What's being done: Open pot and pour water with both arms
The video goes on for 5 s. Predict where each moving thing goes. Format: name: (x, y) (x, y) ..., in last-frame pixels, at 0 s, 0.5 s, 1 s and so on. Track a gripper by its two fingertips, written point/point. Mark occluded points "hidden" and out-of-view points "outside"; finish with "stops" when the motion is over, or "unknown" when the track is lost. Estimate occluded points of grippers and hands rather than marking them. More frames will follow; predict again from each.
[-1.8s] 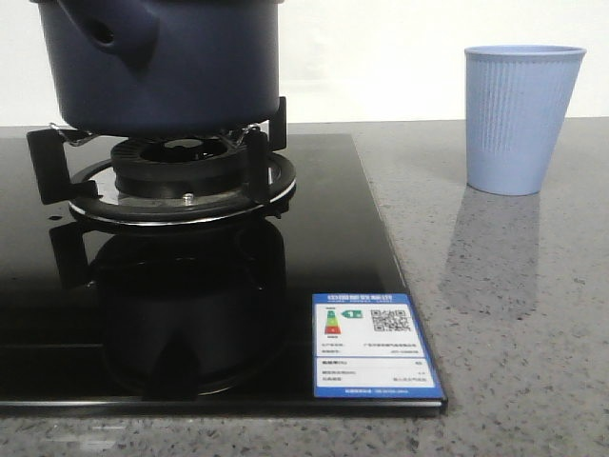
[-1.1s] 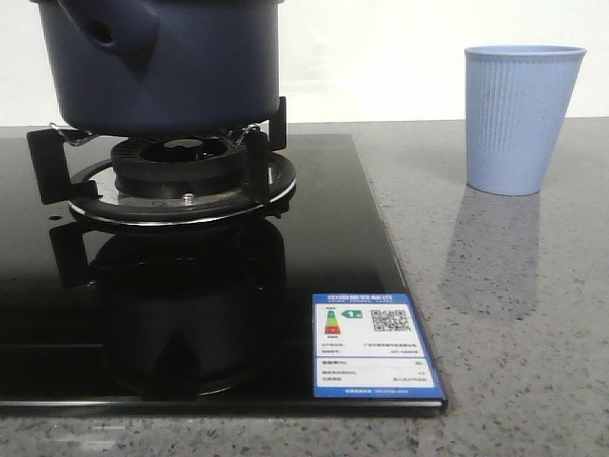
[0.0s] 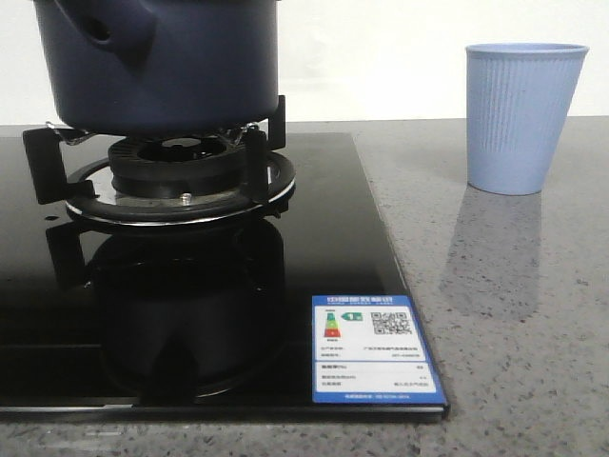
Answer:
right gripper: outside outside outside outside outside outside outside outside outside (506, 113)/(580, 107) (479, 130)/(556, 121)

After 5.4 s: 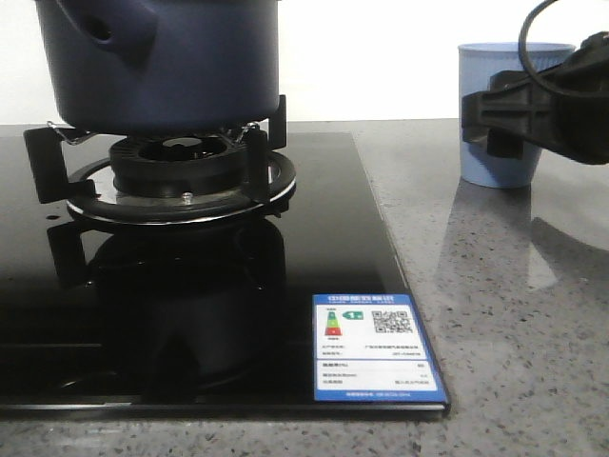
light blue ribbed cup: (509, 113) (507, 113) (505, 112) (507, 112) (511, 111) (483, 68) (440, 22) hidden (341, 1) hidden hidden
right gripper: (464, 125)/(542, 116) (459, 119)/(540, 112) (454, 113)/(537, 108) (451, 121)/(536, 115) (454, 120)/(535, 115) (449, 96)/(525, 92) outside outside outside outside outside

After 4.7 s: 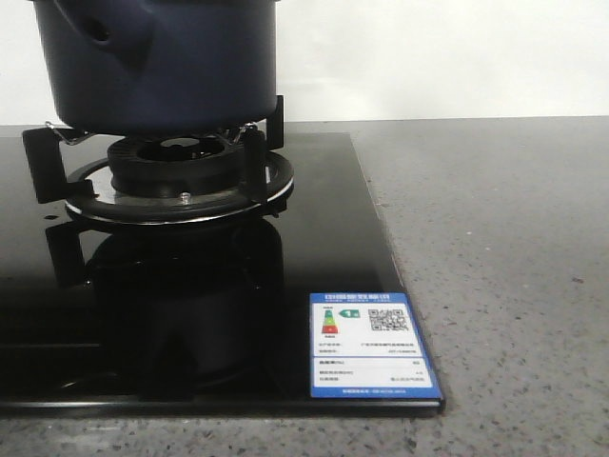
light blue ribbed cup: hidden hidden hidden hidden hidden hidden hidden (583, 8) (562, 53) (536, 76) (518, 86)
right gripper: outside outside outside outside outside outside outside (540, 4)/(605, 4) (518, 62)/(583, 61) (493, 89)/(558, 87) (475, 97)/(540, 94)

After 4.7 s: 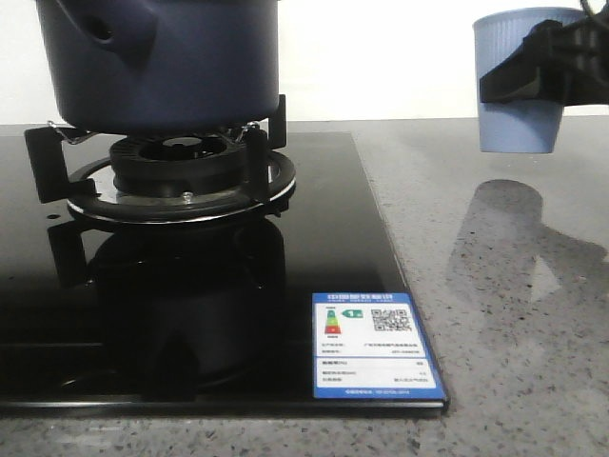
light blue ribbed cup: (525, 79) (513, 90) (506, 101) (508, 106) stops
right gripper: (481, 91)/(547, 89) (470, 100)/(536, 98) (461, 110)/(533, 105) (479, 105)/(552, 99) (536, 74)/(587, 74) (582, 26)/(607, 29) outside outside outside outside outside

